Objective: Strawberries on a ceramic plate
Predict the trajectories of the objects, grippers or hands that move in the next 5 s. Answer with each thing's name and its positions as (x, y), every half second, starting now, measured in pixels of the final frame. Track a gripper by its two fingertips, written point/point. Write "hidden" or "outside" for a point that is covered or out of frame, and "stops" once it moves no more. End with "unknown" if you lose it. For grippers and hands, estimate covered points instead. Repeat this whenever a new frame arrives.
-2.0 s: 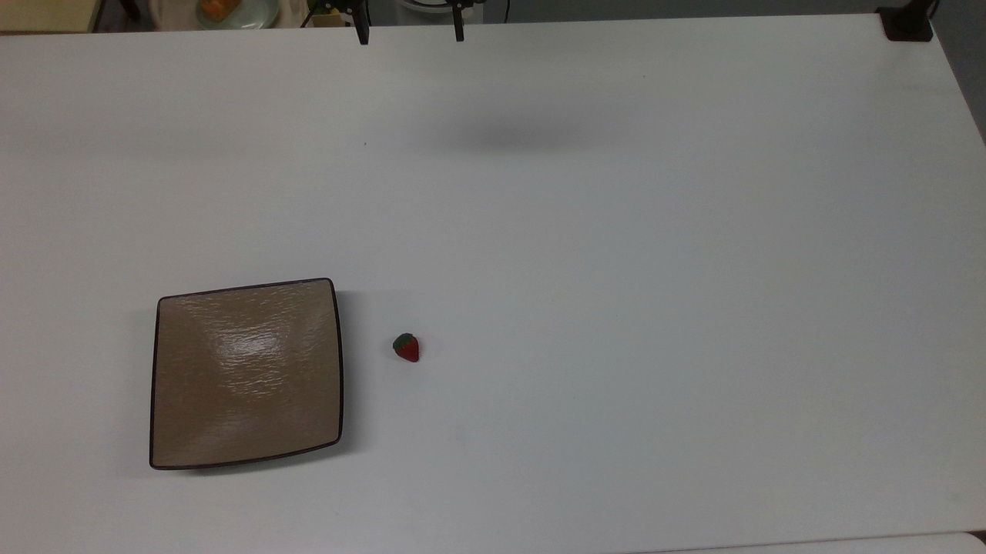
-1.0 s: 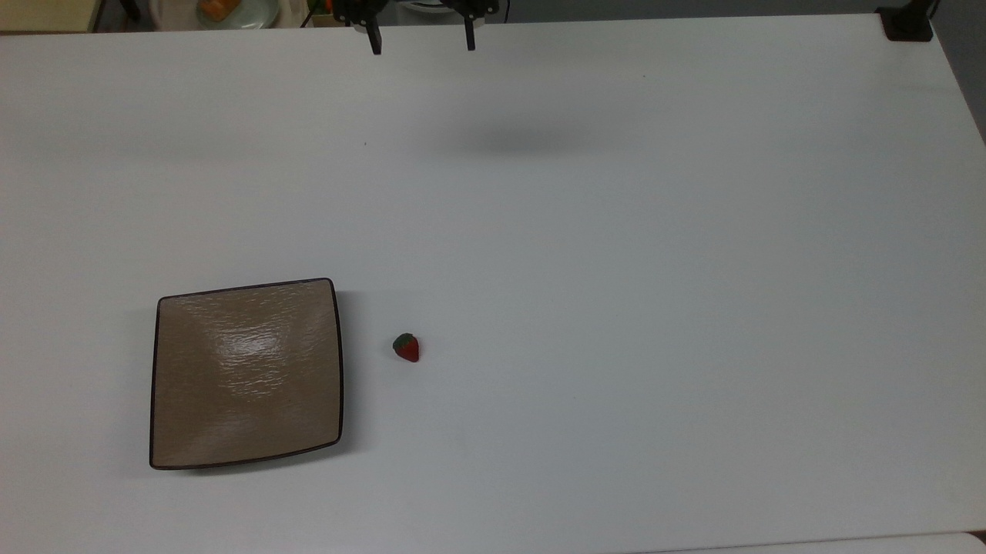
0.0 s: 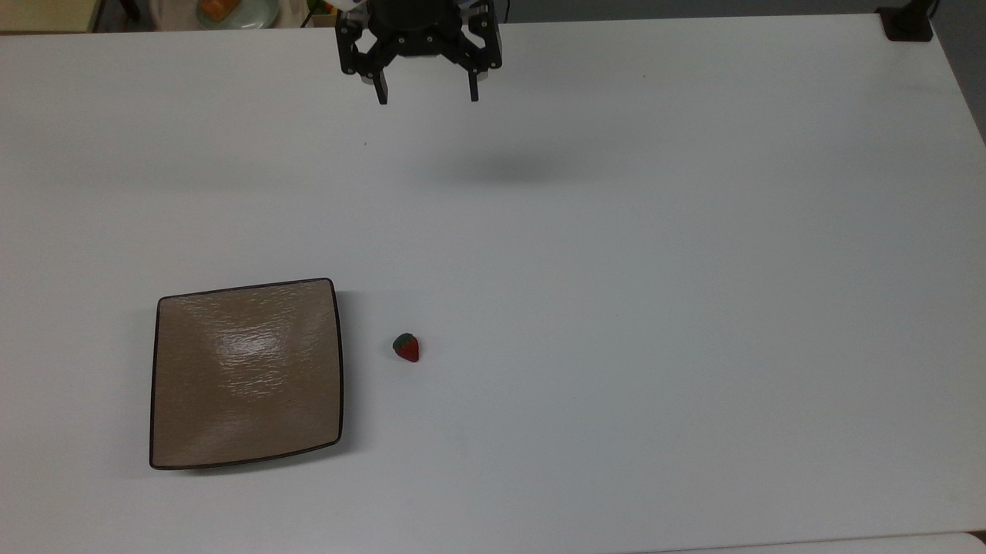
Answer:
gripper: (387, 99)/(470, 96) (386, 125)/(468, 129) (384, 177)/(459, 195) (374, 229)/(442, 256) (373, 262)/(436, 294) (382, 290)/(441, 322) (389, 310)/(446, 342) (391, 324)/(446, 353) (384, 332)/(436, 359) (391, 343)/(427, 360) (396, 349)/(417, 359)

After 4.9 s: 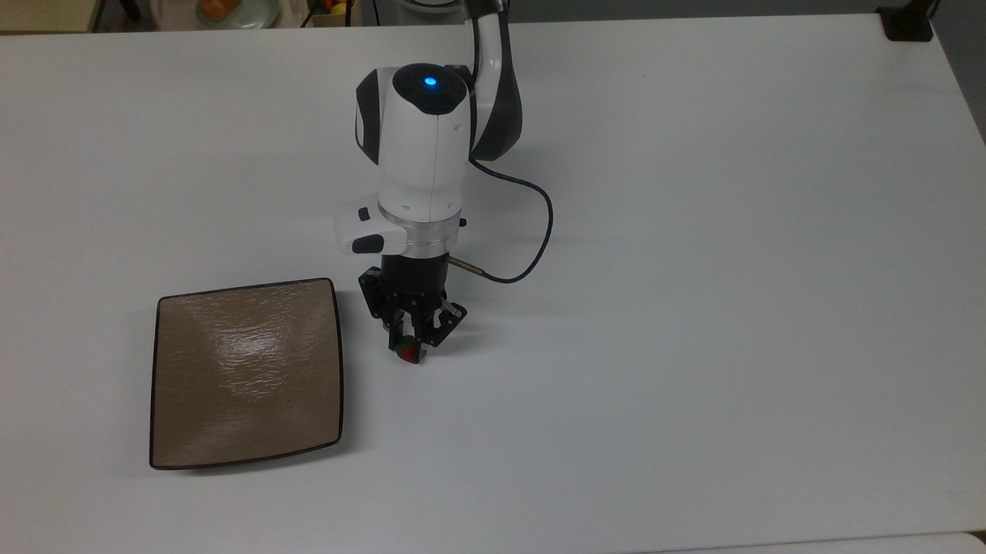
red strawberry: (408, 349) (406, 340) (410, 312) (391, 268) (346, 256) (292, 272) (252, 314) (243, 350) (235, 356) (251, 352) (262, 352)
gripper: (397, 349)/(418, 359) (393, 347)/(415, 357) (400, 314)/(423, 326) (395, 264)/(419, 275) (326, 247)/(353, 254) (272, 270)/(300, 273) (239, 318)/(267, 320) (227, 358)/(256, 361) (218, 364)/(271, 369) (204, 356)/(283, 363) (205, 291)/(288, 296)

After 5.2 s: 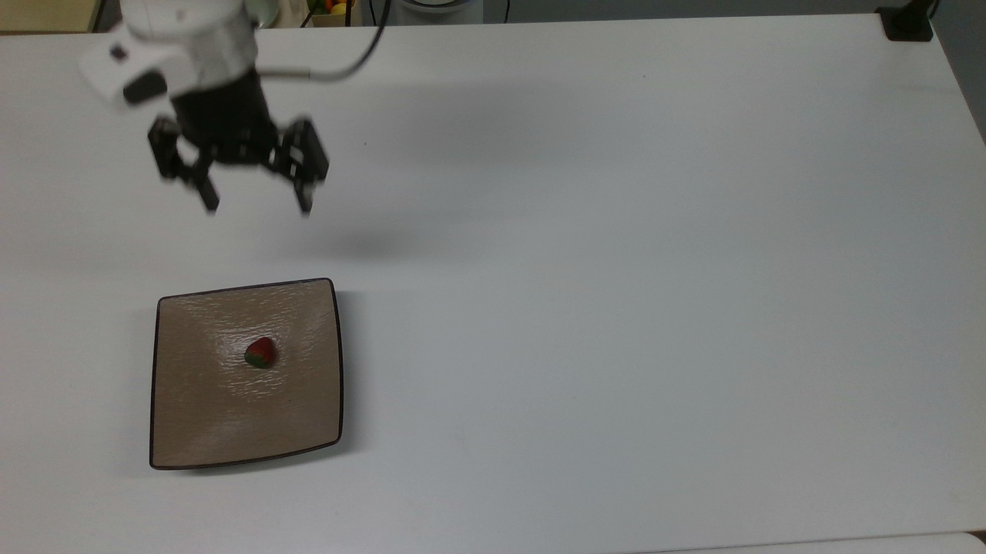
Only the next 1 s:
gripper: (219, 206)/(304, 207) (301, 52)/(388, 45) outside

